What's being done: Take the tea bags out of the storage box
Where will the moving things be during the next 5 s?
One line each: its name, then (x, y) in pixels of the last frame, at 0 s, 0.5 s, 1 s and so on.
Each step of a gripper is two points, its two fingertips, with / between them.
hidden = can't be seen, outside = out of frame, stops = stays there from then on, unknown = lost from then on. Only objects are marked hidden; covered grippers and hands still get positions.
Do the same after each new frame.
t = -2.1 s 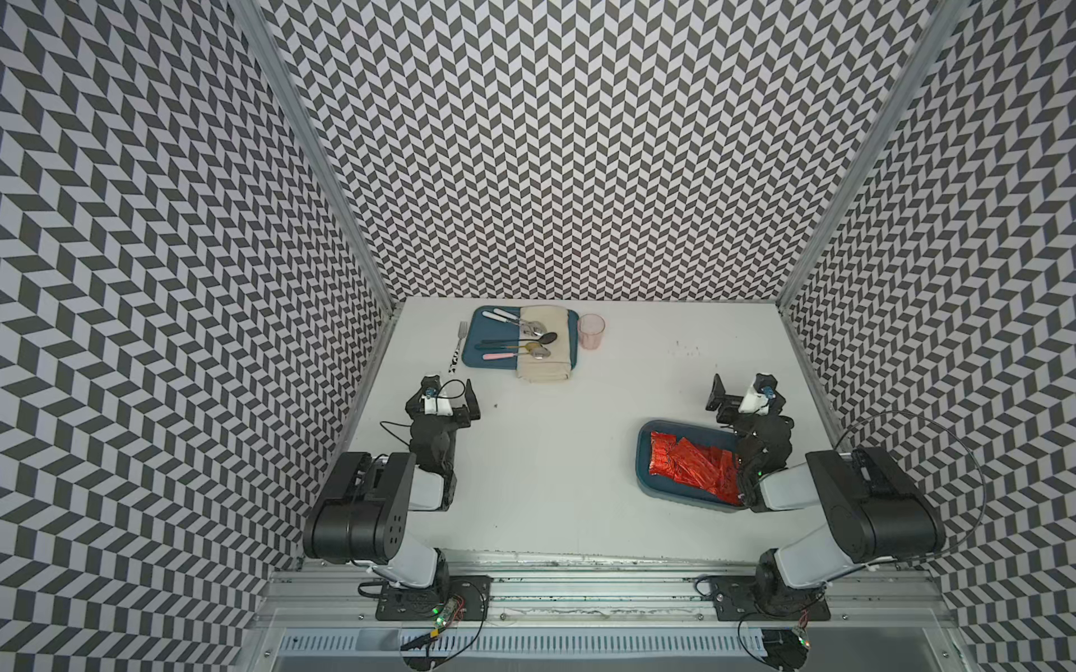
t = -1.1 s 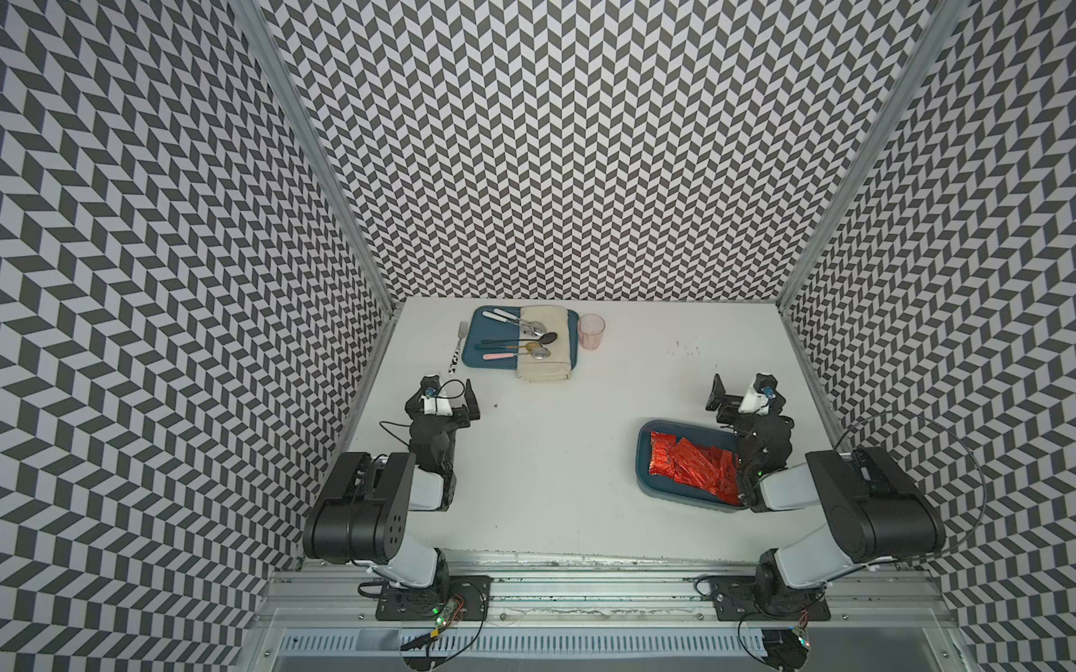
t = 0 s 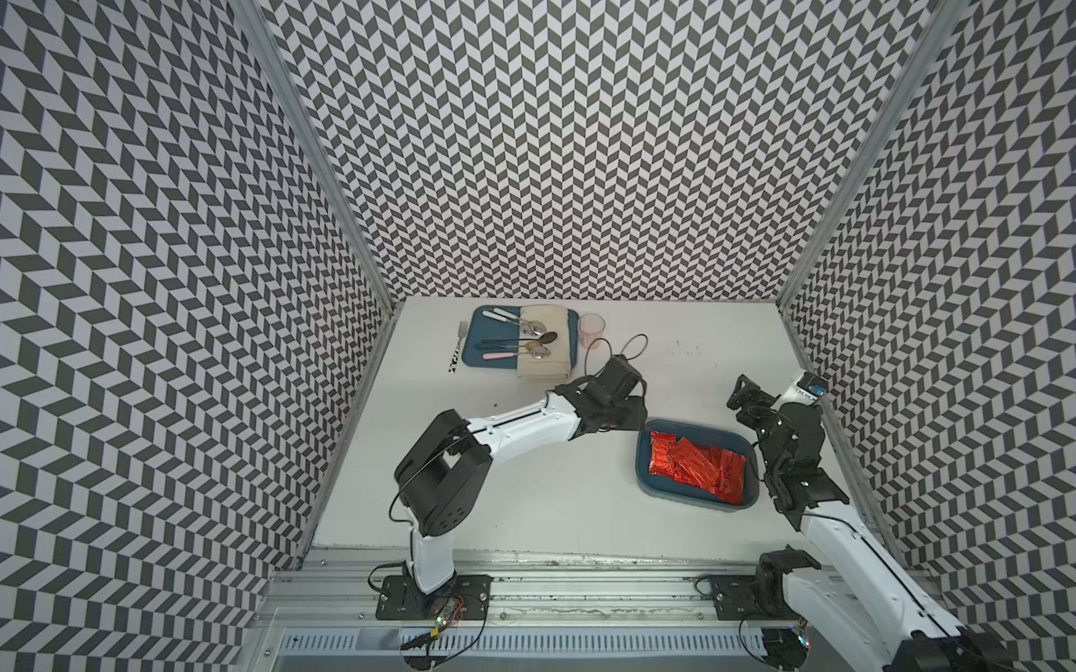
teal storage box: (696, 464) (654, 446) (612, 429) (572, 434) (556, 442) stops
red tea bag: (694, 464) (652, 445) (610, 427) (571, 433) (555, 443) (553, 444) stops
red tea bag: (715, 465) (673, 446) (630, 428) (592, 433) (576, 443) stops
red tea bag: (662, 454) (621, 437) (580, 421) (540, 427) (523, 436) stops
red tea bag: (730, 477) (689, 458) (648, 438) (609, 443) (591, 453) stops
red tea bag: (686, 467) (645, 450) (603, 432) (564, 437) (547, 446) (544, 448) (543, 449) (543, 449) (543, 450) (544, 454) (549, 459)
left gripper: (641, 430)/(647, 422) (597, 427)/(606, 422) (554, 423)/(565, 422) (513, 433)/(525, 432) (496, 441)/(508, 439) stops
right gripper: (740, 376)/(755, 388) (717, 381)/(721, 374) (695, 386)/(688, 360) (623, 403)/(608, 379) (576, 421)/(560, 403) (566, 433)/(555, 417) (559, 441)/(550, 426) (557, 442)/(548, 428) (555, 443)/(545, 430) (551, 445)/(544, 434) (546, 449)/(542, 440)

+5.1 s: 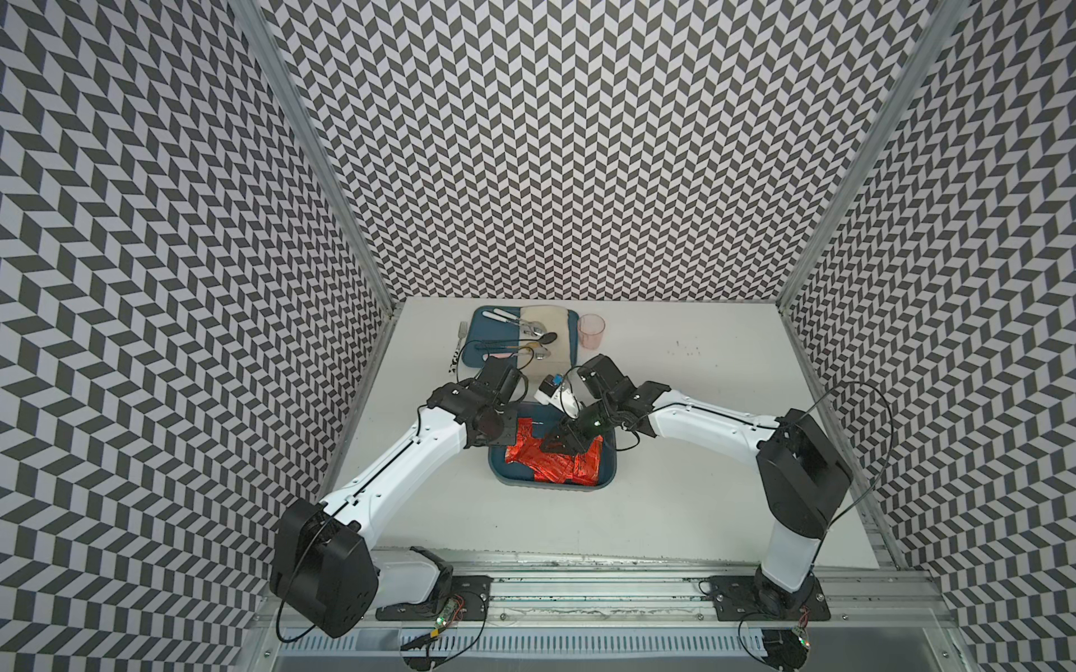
teal storage box: (553, 445) (553, 445) (553, 445) (550, 442) (546, 438) (524, 423) stops
red tea bag: (553, 452) (553, 453) (553, 454) (563, 429) (573, 402) (618, 371) (612, 375) (610, 382) (608, 390) (607, 391) hidden
red tea bag: (572, 449) (572, 449) (572, 450) (570, 448) (568, 445) (546, 423) stops
red tea bag: (519, 440) (519, 440) (519, 440) (516, 439) (513, 437) (492, 427) stops
red tea bag: (587, 457) (587, 457) (587, 457) (583, 451) (578, 445) (554, 425) stops
red tea bag: (550, 460) (548, 461) (546, 462) (546, 456) (546, 449) (523, 432) stops
left gripper: (494, 444)/(506, 442) (494, 444)/(506, 442) (494, 444)/(506, 442) (492, 443)/(504, 441) (489, 442)/(501, 440) (470, 433)/(482, 430) stops
right gripper: (545, 450)/(541, 442) (545, 453)/(541, 446) (546, 455)/(541, 449) (561, 426)/(557, 420) (578, 393)/(575, 386) (628, 367)/(625, 360) (622, 371)/(619, 365) (622, 380)/(618, 372) (623, 390)/(617, 379) (626, 392)/(614, 375) (554, 400)/(542, 380)

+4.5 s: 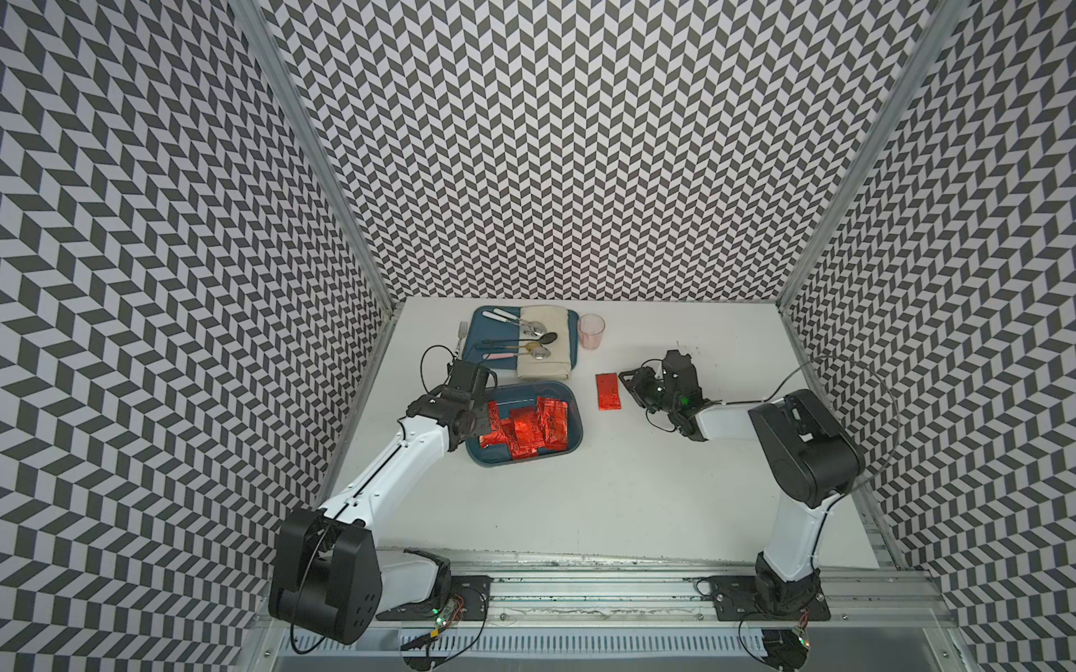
red tea bag: (546, 422) (546, 422) (546, 423) (547, 425) (548, 426) (550, 420) (553, 413) hidden (634, 399) stops
right gripper: (630, 391)/(619, 375) (559, 399)/(547, 380) (543, 422)/(533, 403) (544, 435)/(537, 419) (543, 436)/(538, 425) (546, 428)/(543, 421) (562, 410)/(558, 403) (597, 400)/(598, 394) (615, 404)/(619, 399) stops

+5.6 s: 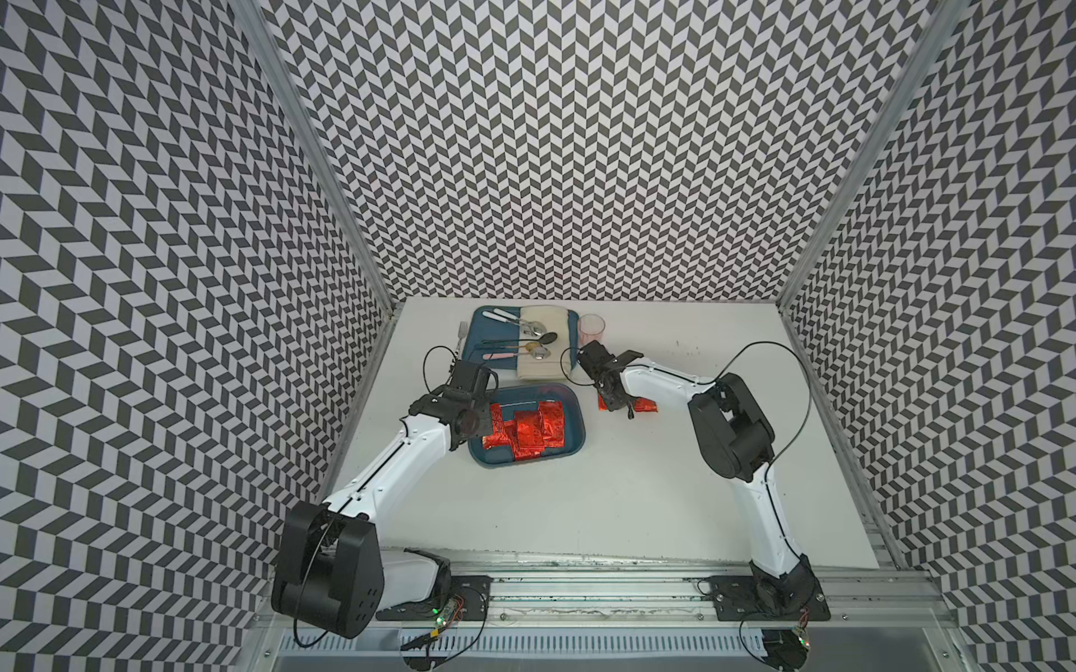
right gripper: (612, 408)/(625, 400) (617, 400)/(636, 393) (622, 392)/(647, 385) (620, 399)/(651, 391) (625, 398)/(655, 391) (629, 393)/(657, 388) (630, 389)/(657, 385) (622, 378)/(627, 368) (566, 406)/(551, 393) (517, 437)/(503, 426) (509, 435)/(498, 425)

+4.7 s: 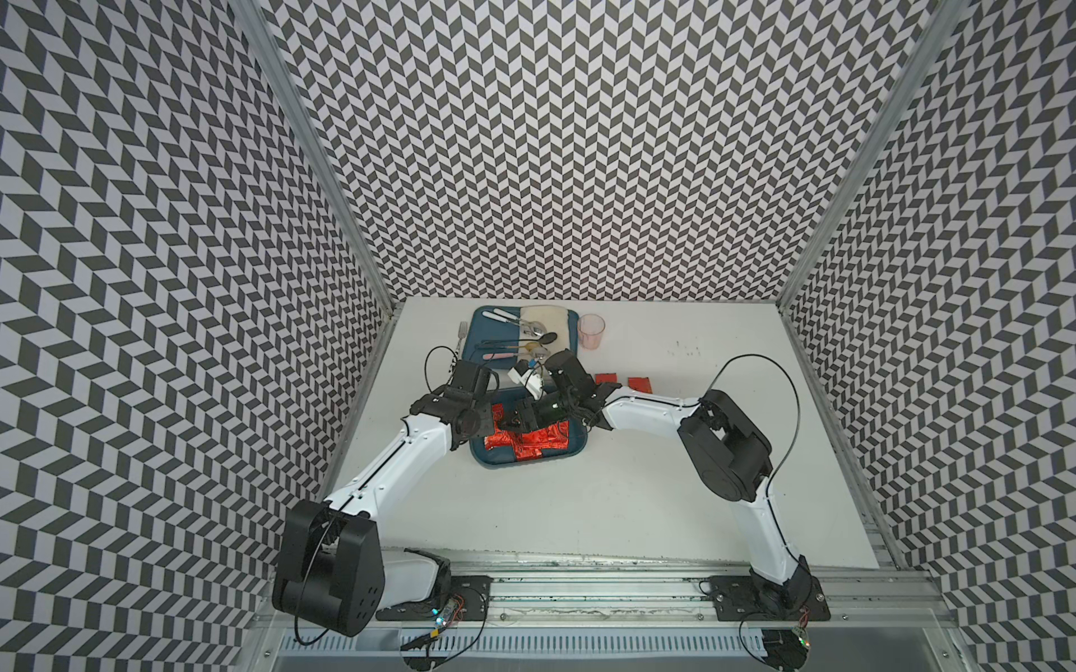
red tea bag: (498, 427) (494, 430) (498, 424) (512, 412) (600, 370) (667, 371) (679, 388) stops
right gripper: (513, 435)/(499, 423) (506, 435)/(496, 427) (508, 424)/(502, 418) (521, 411)/(517, 404) (611, 373)/(608, 368) (675, 371)/(672, 364) (683, 388)/(684, 381) (678, 388)/(688, 381) (661, 381)/(684, 378) (662, 393)/(689, 393) (667, 402)/(694, 402)

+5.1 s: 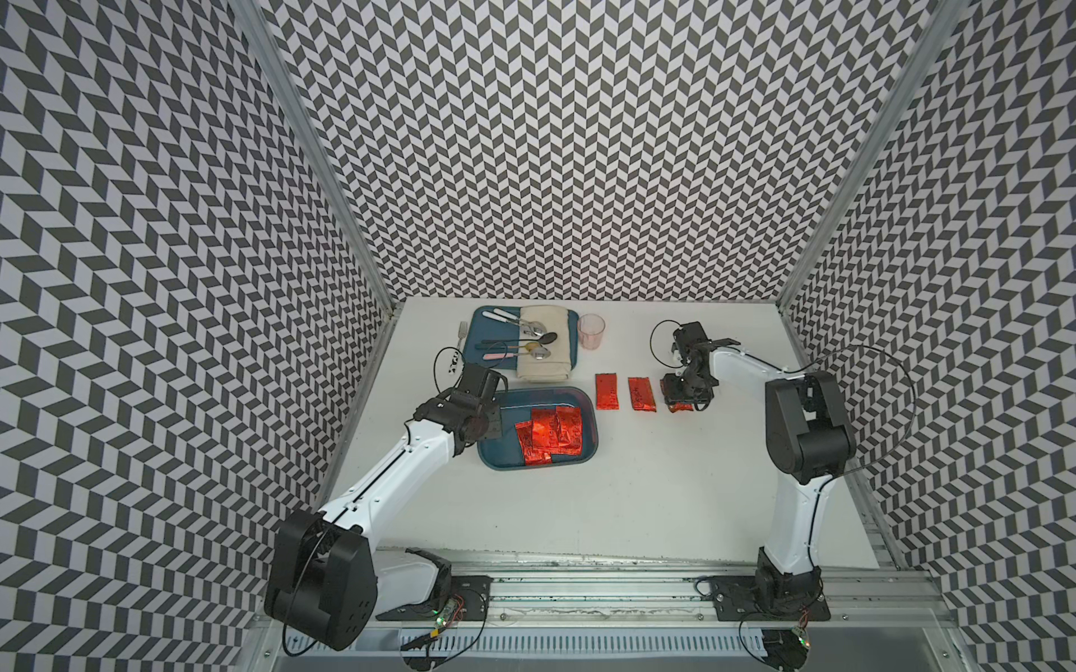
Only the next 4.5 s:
right gripper: (667, 403)/(694, 403) (665, 398)/(688, 396) (624, 404)/(628, 395) (562, 431)/(548, 414) (548, 444)/(536, 422) (543, 445)/(529, 426) (538, 448)/(524, 432) (545, 452)/(530, 434) stops

